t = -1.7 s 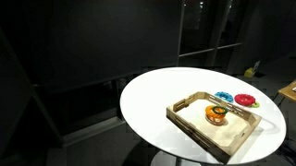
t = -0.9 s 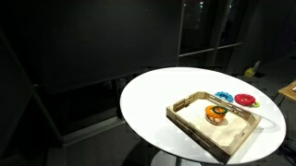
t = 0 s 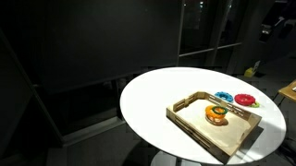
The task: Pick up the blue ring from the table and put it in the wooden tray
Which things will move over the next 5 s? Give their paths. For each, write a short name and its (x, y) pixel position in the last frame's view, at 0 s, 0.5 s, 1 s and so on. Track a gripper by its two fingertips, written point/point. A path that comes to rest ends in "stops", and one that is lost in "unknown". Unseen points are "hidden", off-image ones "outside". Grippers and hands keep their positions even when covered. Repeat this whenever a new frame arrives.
gripper: (281, 40)/(264, 43) (277, 47)/(260, 49) (276, 47)/(260, 49) (266, 48)/(247, 48) (256, 59)/(237, 60) (248, 68)/(232, 70) (246, 69)/(230, 70) (244, 68)/(228, 70) (235, 73)/(222, 75) (232, 82)/(219, 84) (233, 85)/(222, 88)

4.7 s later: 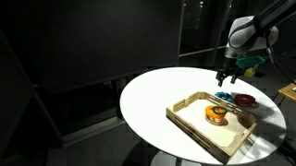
blue ring: (224, 97) (224, 97) (224, 97) (224, 97) (224, 97) (224, 97) (225, 96) (223, 89) (223, 80) (221, 76) (220, 74)
gripper: (232, 84)/(220, 86) (233, 86)/(222, 89) (233, 88)/(222, 92) (233, 89)/(223, 94) (233, 90)/(224, 95) (232, 92)/(225, 96) (230, 94)/(227, 96) (227, 87)/(224, 89) (229, 78)/(225, 79) (228, 75)/(224, 76) (226, 73)/(222, 75)

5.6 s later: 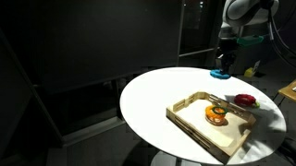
blue ring: (220, 74) (214, 80) (210, 89) (211, 101) (213, 109) (214, 117) (215, 123) stops
gripper: (226, 74)/(222, 75) (219, 77)/(215, 78) (213, 87)/(210, 89) (214, 97)/(213, 100) (216, 106)/(215, 110) (217, 111)/(217, 116) (217, 108)/(216, 117) (216, 102)/(215, 113) (218, 92)/(215, 101) (224, 80)/(219, 87) (230, 72)/(224, 77)

